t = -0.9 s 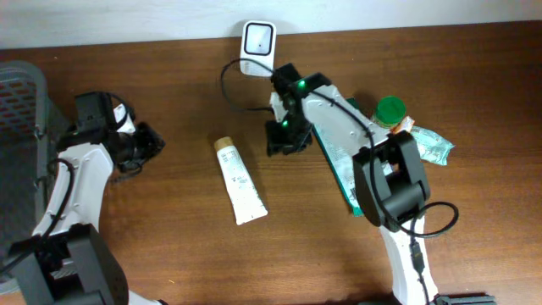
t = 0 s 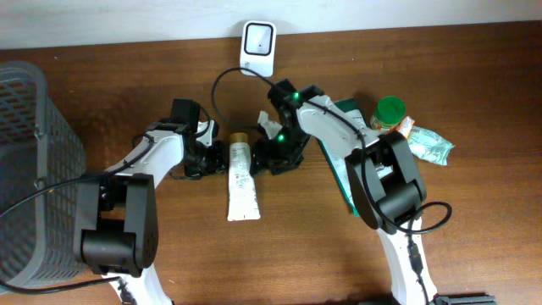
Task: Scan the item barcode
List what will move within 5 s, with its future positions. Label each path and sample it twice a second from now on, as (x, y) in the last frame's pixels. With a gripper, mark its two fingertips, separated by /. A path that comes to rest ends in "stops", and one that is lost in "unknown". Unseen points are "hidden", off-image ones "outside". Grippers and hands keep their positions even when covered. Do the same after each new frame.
white tube with gold cap: (242, 178) (237, 163) (230, 166) (230, 165) (231, 165) (238, 169) (241, 165) (245, 155) (259, 126) (277, 82) hidden
robot's left gripper: (222, 167)/(222, 167) (188, 145)/(188, 145) (186, 145)/(186, 145) (210, 133)/(210, 133) (213, 138)/(213, 138) (212, 170)/(212, 170) (228, 171)/(228, 171) (228, 171)/(228, 171) (167, 158)/(171, 156) (129, 132)/(170, 130) (130, 133)/(170, 131)
robot's right gripper: (251, 175)/(269, 174) (236, 154)/(244, 152) (275, 121)/(295, 115) (240, 174)/(254, 175) (235, 175)/(236, 175) (243, 176)/(243, 176) (240, 172)/(246, 171) (240, 170)/(240, 170) (267, 135)/(267, 135) (283, 115)/(283, 115) (272, 25)/(272, 25)

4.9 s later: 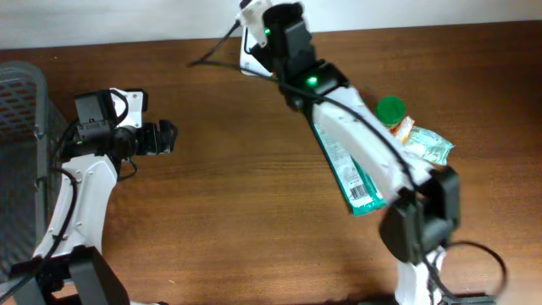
white tube with gold cap: hidden (275, 32) (272, 32) (287, 37) (331, 87) (375, 136) (395, 155) stops
robot's left gripper: (129, 132)/(170, 130) (130, 133)/(170, 131) (130, 133)/(170, 131) (130, 133)/(170, 131) (130, 133)/(170, 131) (130, 133)/(170, 130) (130, 133)/(170, 131) (129, 133)/(170, 131) (130, 133)/(170, 131) (130, 133)/(170, 131) (129, 170)/(175, 171)
robot's right gripper: (270, 21)/(270, 20) (287, 39)/(287, 39) (281, 41)/(281, 41) (299, 46)/(299, 46) (374, 155)/(388, 151) (350, 121)/(398, 108) (389, 138)/(449, 126) (370, 158)/(417, 145) (362, 189)/(403, 177) stops

